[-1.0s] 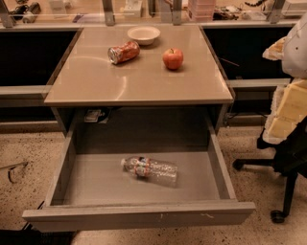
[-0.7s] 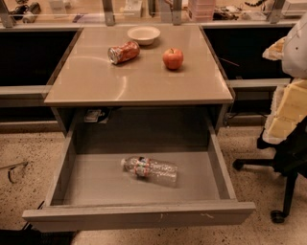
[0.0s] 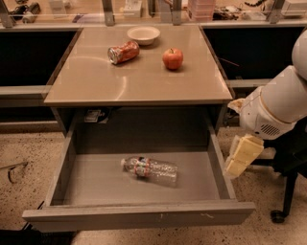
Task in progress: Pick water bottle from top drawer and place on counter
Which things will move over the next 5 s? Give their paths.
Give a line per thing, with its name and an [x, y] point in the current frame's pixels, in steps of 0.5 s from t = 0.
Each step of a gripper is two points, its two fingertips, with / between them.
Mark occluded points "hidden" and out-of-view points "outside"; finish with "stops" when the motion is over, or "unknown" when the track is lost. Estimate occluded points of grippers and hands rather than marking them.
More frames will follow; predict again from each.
robot gripper with yellow fingers: [227, 176]/[228, 105] [209, 175]/[210, 109] [191, 173]/[192, 112] [177, 173]/[177, 118] [173, 175]/[172, 122] [166, 179]/[165, 126] [154, 183]/[153, 132] [147, 186]/[148, 137] [146, 188]/[151, 139] [147, 191]/[153, 143] [148, 195]/[154, 147]

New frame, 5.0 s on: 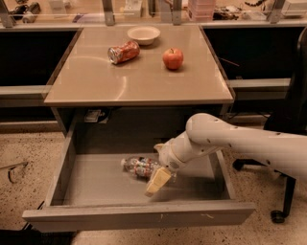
clear plastic water bottle: [151, 169] [150, 170] [149, 170] [147, 155] [139, 127] [139, 122] [142, 105] [147, 87] [156, 77] stops
robot gripper with yellow fingers: [148, 195]/[154, 147] [146, 187]/[151, 154] [144, 179]/[147, 161] [143, 164]/[146, 145] [136, 135]/[139, 116] [135, 131]/[138, 111] [137, 114]/[141, 95] [143, 94]/[147, 77] [152, 83]/[155, 68] stops

